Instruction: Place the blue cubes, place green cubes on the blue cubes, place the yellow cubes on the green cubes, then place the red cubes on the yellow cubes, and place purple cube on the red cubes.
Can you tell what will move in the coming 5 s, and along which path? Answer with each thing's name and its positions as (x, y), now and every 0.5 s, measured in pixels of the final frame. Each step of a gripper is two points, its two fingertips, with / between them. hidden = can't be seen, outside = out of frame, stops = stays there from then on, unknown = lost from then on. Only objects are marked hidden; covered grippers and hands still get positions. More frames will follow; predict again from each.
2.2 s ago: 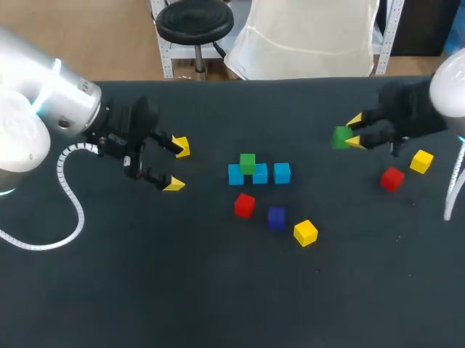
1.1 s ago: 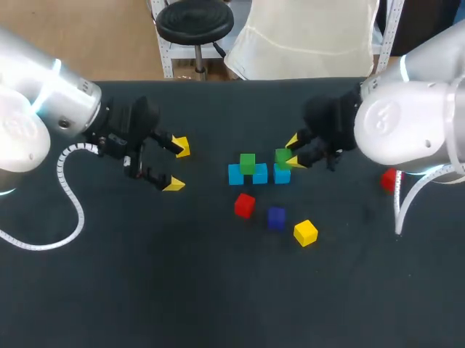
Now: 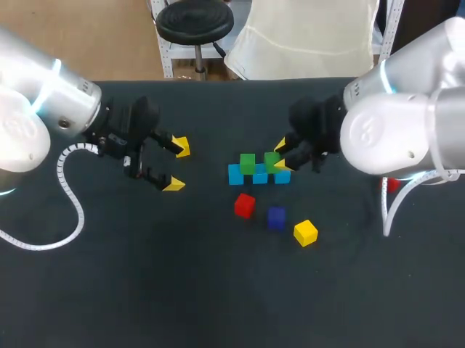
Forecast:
robot's right gripper: (278, 165)/(278, 153) (278, 165)/(278, 154) (277, 165)/(277, 153) (277, 165)/(278, 153) (278, 165)/(278, 154) (278, 165)/(279, 153) (278, 169)/(279, 150) (295, 162)/(298, 127) (352, 185)/(334, 147) (347, 223)/(320, 186) (335, 238)/(306, 202)

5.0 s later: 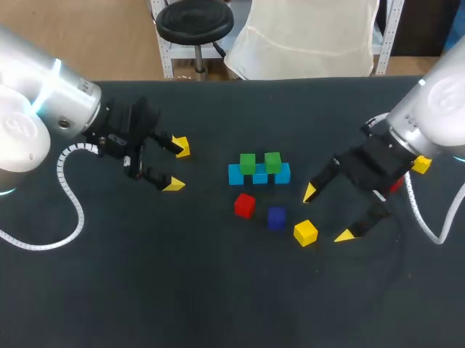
yellow cube: (306, 233) (306, 233) (307, 233) (307, 233) (310, 184) (288, 156) (270, 151) (259, 154) stops
robot's right gripper: (335, 238)/(306, 202) (326, 248)/(297, 212) (318, 243)/(298, 218) (314, 236)/(305, 224) (315, 188)/(311, 176) (291, 161)/(289, 148) (273, 155)/(272, 143) (263, 158)/(263, 146) stops

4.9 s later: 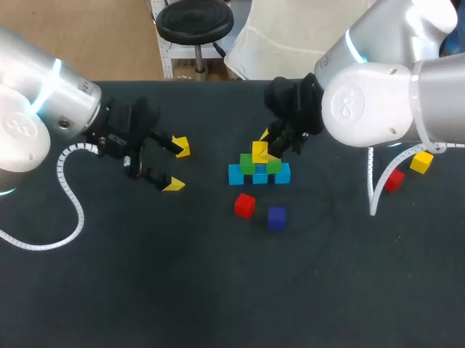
robot's right gripper: (263, 157)/(264, 145) (263, 157)/(264, 145) (263, 158)/(264, 147) (263, 158)/(263, 147) (263, 163)/(263, 141) (286, 151)/(284, 118) (375, 143)/(351, 110) (431, 150)/(396, 123) (452, 164)/(414, 139) (445, 168)/(408, 145) (440, 166)/(403, 144)

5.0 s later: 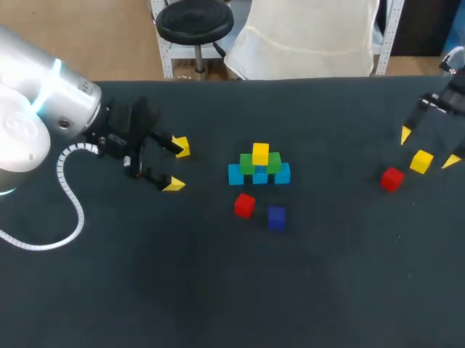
yellow cube: (421, 162) (421, 159) (421, 157) (411, 147) (387, 125) (347, 128) (319, 138) (296, 149) (287, 152) (283, 153) (279, 152)
robot's right gripper: (440, 166)/(403, 144) (434, 162)/(407, 147) (428, 161)/(415, 153) (423, 146)/(412, 137) (396, 126)/(390, 116) (355, 130)/(353, 119) (323, 142)/(323, 131) (303, 150)/(303, 140) (291, 155)/(291, 144) (288, 157)/(287, 146) (284, 155)/(283, 145)

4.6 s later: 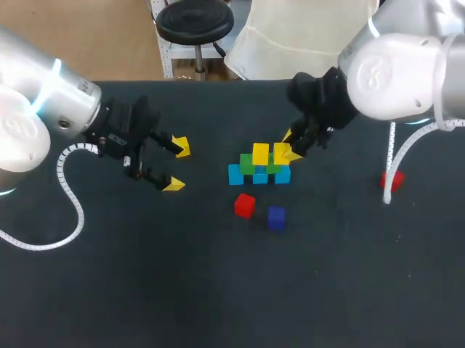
robot's right gripper: (287, 157)/(286, 146) (283, 155)/(282, 144) (282, 155)/(281, 145) (281, 156)/(281, 146) (281, 156)/(280, 146) (280, 156)/(280, 146) (281, 162)/(280, 139) (308, 152)/(307, 124) (353, 146)/(349, 120) (383, 146)/(376, 116) (389, 151)/(380, 120)

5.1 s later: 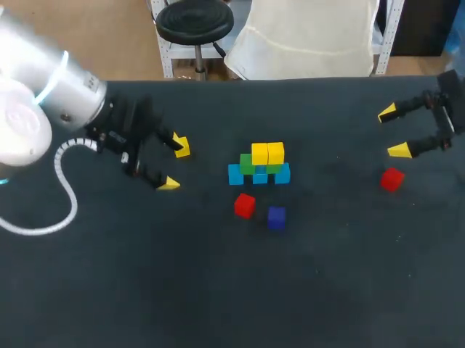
yellow cube: (181, 147) (181, 147) (181, 147) (181, 147) (181, 147) (181, 146) (187, 141) (198, 138) (215, 144) (225, 147) (232, 151)
robot's left gripper: (181, 149)/(176, 183) (174, 128)/(176, 157) (168, 124)/(175, 152) (174, 128)/(181, 154) (175, 133)/(183, 156) (177, 142)/(179, 151) (183, 136)/(184, 146) (195, 132)/(196, 143) (216, 136)/(216, 147) (220, 140)/(220, 151) (230, 145)/(229, 155)

